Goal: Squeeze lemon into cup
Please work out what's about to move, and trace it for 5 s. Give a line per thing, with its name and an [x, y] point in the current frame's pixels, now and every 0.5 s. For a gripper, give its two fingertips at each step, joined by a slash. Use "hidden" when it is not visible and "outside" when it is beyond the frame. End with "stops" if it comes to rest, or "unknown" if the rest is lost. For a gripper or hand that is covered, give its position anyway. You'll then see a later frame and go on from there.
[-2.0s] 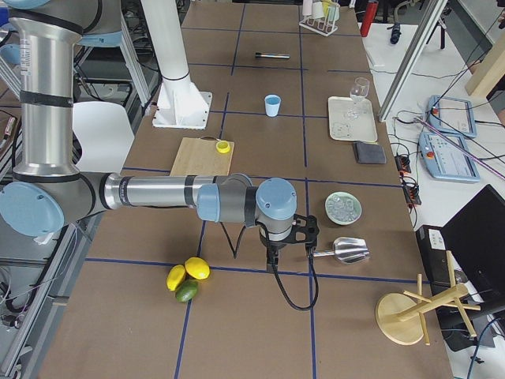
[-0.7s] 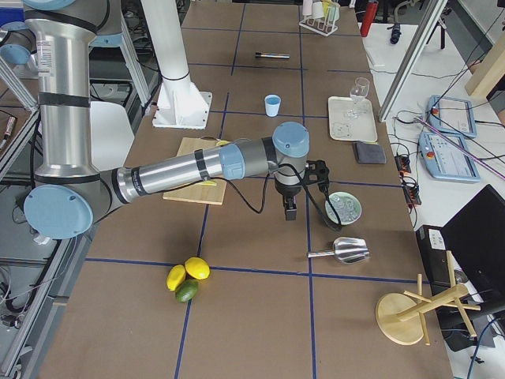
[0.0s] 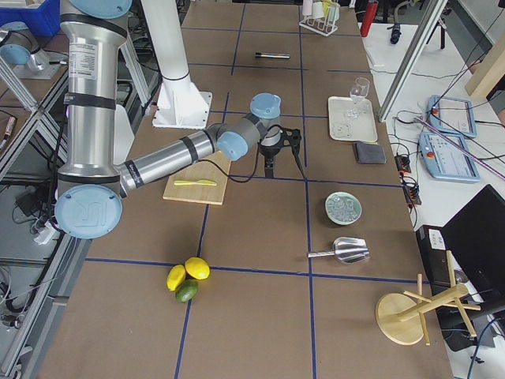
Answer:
robot's right gripper: [271, 155]/[269, 175] [241, 136]/[238, 153] [226, 134]/[223, 149] [225, 136]/[223, 151] [224, 137]/[222, 152] [224, 138]/[222, 153] [226, 138]/[224, 153] [227, 139]/[225, 154] [227, 138]/[225, 153] stops

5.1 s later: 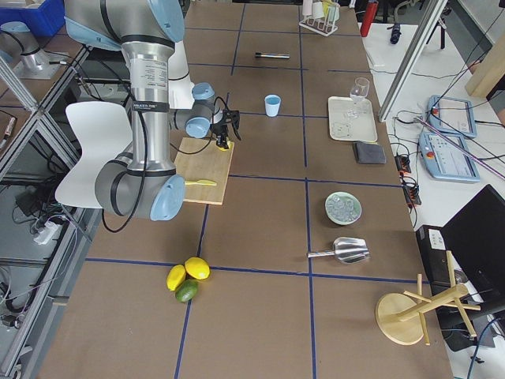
yellow lemon slice: [223, 145] [227, 143] [234, 136] [249, 116] [265, 96] [273, 88] [273, 94] [273, 97] hidden hidden hidden
robot's left gripper: outside/[294, 1] outside/[294, 0] outside/[294, 0] outside/[294, 0] outside/[294, 0] outside/[294, 0] outside/[294, 0] outside/[294, 0] outside/[294, 0] outside/[296, 3] [294, 14]/[293, 21]
robot's right gripper: [228, 142]/[227, 150] [231, 143]/[230, 149] [235, 140]/[234, 144] [242, 119]/[241, 123] [264, 91]/[263, 95] [281, 89]/[279, 93] [278, 95]/[277, 99] [276, 98]/[275, 102] [277, 92]/[273, 103] [283, 89]/[279, 101] [302, 97]/[301, 111]

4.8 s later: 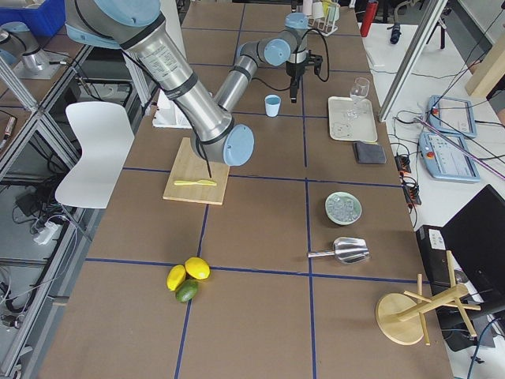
metal muddler with black tip: [272, 55] [272, 55] [272, 55] [272, 55] [272, 55] [274, 52] [276, 49] [278, 45] [284, 42] [293, 39] [295, 41]
robot's left gripper: [295, 8]/[294, 15] [291, 21]/[291, 28] [284, 37]/[282, 45] [279, 47]/[277, 55] [277, 49]/[275, 57] [277, 50]/[275, 58] [275, 54]/[274, 58] [278, 48]/[277, 51] [291, 40]/[290, 42] [306, 35]/[305, 38] [298, 37]/[297, 39]
robot's right gripper: [296, 90]/[294, 103] [309, 117]/[311, 133] [314, 134]/[318, 152] [315, 134]/[319, 152] [314, 132]/[319, 150] [314, 131]/[319, 149] [314, 129]/[319, 147] [315, 129]/[319, 148] [315, 133]/[318, 153] [311, 148]/[313, 169] [308, 158]/[309, 178]

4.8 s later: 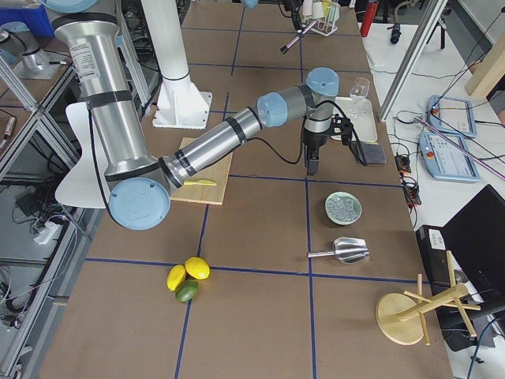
metal muddler with black tip: [298, 37] [289, 50] [280, 62] [277, 71] [280, 75] [283, 79] [285, 82] [286, 84] [284, 88] [284, 89] [291, 76]
robot's left gripper: [303, 35]/[303, 37] [286, 47]/[285, 49] [278, 61]/[277, 63] [281, 72]/[280, 74] [284, 78]/[282, 80] [289, 77]/[287, 80] [291, 81]/[290, 84] [290, 82]/[289, 85] [288, 87]/[286, 90] [287, 89]/[286, 92] [290, 79]/[288, 82]
robot's right gripper: [309, 154]/[310, 174] [304, 171]/[305, 193] [289, 196]/[291, 222] [284, 204]/[286, 230] stops

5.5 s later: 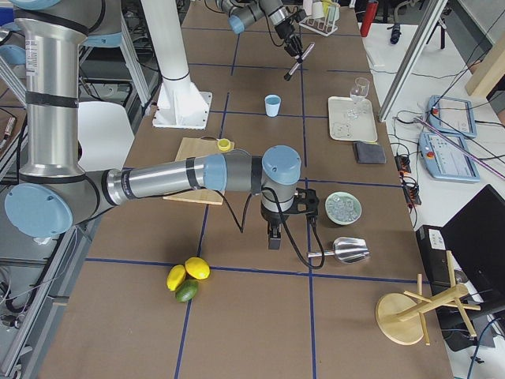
metal muddler with black tip: [299, 62] [306, 40] [305, 29] [300, 24] [293, 27] [285, 32] [281, 38] [280, 44] [279, 48] stops
robot's left gripper: [304, 60]/[302, 62] [312, 41]/[311, 43] [314, 24]/[313, 26] [304, 22]/[304, 25] [290, 28]/[290, 30] [284, 31]/[284, 34] [284, 37]/[284, 40] [282, 41]/[281, 44] [282, 37]/[281, 45] [290, 35]/[289, 43] [305, 12]/[303, 20]
robot's right gripper: [272, 218]/[273, 245] [273, 235]/[274, 263] [276, 235]/[276, 263] [277, 233]/[277, 261] [277, 232]/[278, 260] [278, 231]/[279, 259] [279, 231]/[280, 258] [279, 231]/[279, 259] [279, 231]/[280, 258] [283, 227]/[284, 255] [285, 227]/[286, 255]

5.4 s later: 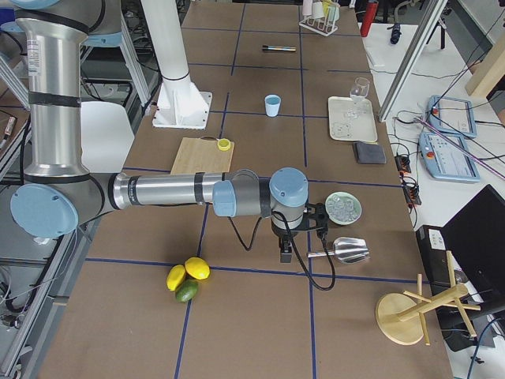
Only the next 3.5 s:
robot's left gripper: outside/[300, 0] outside outside outside stops

